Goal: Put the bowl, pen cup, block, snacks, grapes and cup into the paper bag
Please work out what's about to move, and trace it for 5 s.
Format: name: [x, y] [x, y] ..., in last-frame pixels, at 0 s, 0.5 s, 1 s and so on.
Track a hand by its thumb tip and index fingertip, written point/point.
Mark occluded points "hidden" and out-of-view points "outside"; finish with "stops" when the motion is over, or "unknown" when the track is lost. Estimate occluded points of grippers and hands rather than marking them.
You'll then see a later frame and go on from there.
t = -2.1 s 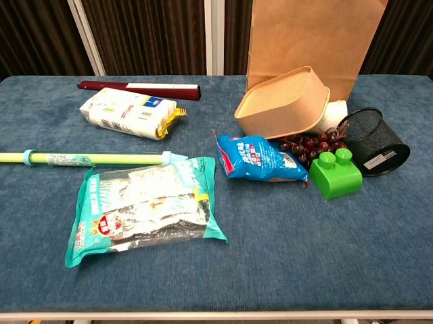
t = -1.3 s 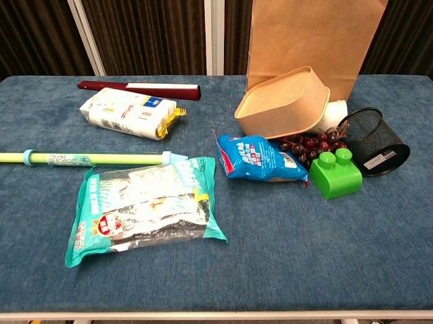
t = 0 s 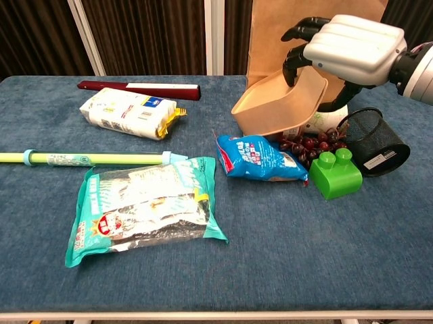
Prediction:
brown paper bowl: [280, 103] [283, 73] hidden hidden hidden hidden hidden hidden hidden hidden hidden
right robot hand: [319, 109]/[291, 84] [323, 55]/[284, 22] outside outside outside outside outside outside outside outside outside

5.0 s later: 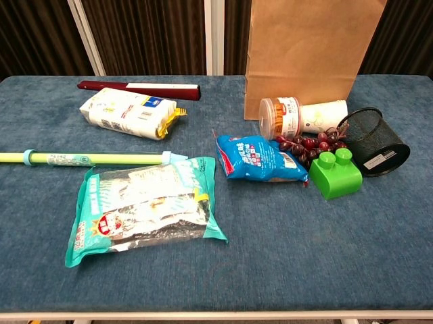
black mesh pen cup: [373, 142] [373, 142] [373, 142] [373, 145] [396, 88] hidden hidden hidden hidden hidden hidden
right robot hand: outside [396, 95]/[386, 30] [402, 153]/[367, 90] [393, 166]/[369, 121] [420, 107]/[395, 51] outside outside outside outside outside [419, 80]/[392, 24]

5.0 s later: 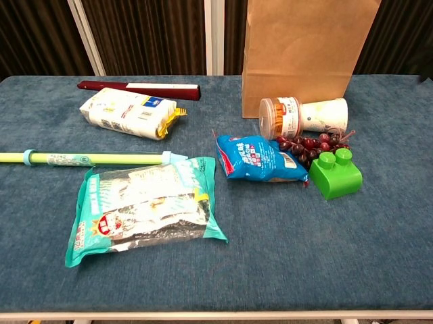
green toy block: [336, 174] [336, 174] [338, 177] [348, 189] [350, 165] [351, 124] hidden hidden hidden hidden hidden
right robot hand: [419, 80]/[392, 24] [379, 192]/[333, 141] [371, 203]/[329, 152] [372, 211]/[331, 164] [364, 186]/[323, 143] [369, 146]/[327, 101] outside outside outside outside [354, 61]/[332, 23]

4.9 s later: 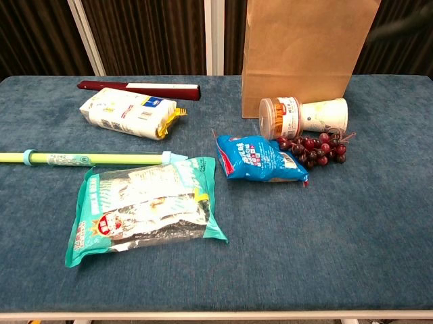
blue snack bag: [258, 160] [258, 160] [257, 160] [246, 118] hidden hidden hidden hidden hidden hidden hidden
right robot hand: [371, 35]/[352, 0] [290, 167]/[250, 113] [259, 181]/[219, 137] [240, 127]/[218, 88] outside outside outside outside outside outside outside

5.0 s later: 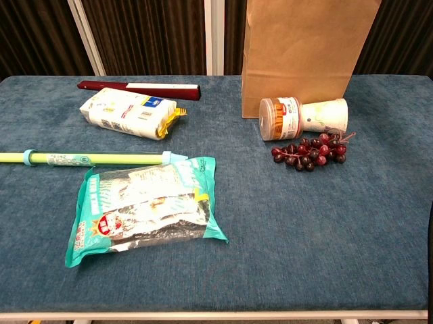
bunch of dark red grapes: [311, 152] [311, 152] [311, 152] [311, 152] [311, 152] [312, 158] [322, 154] [349, 55] hidden hidden hidden
right robot hand: outside outside outside [384, 162]/[356, 122] [344, 165]/[327, 134] [327, 166]/[317, 150] [327, 155]/[324, 147] outside outside outside outside

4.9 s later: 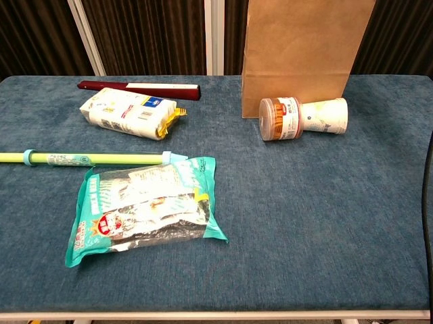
white paper cup: [325, 116] [325, 116] [325, 116] [325, 116] [325, 116] [324, 114] [317, 121] [315, 125] [315, 126] [313, 127] [315, 124]
clear plastic jar with label: [281, 119] [281, 119] [281, 119] [281, 119] [281, 119] [281, 119] [273, 119] [270, 119] stops
right robot hand: outside outside outside outside [373, 135]/[365, 107] [357, 144]/[350, 119] [349, 167]/[336, 140] [363, 147]/[347, 108] [336, 135]/[324, 112] [320, 129]/[314, 118] [319, 122]/[318, 112]

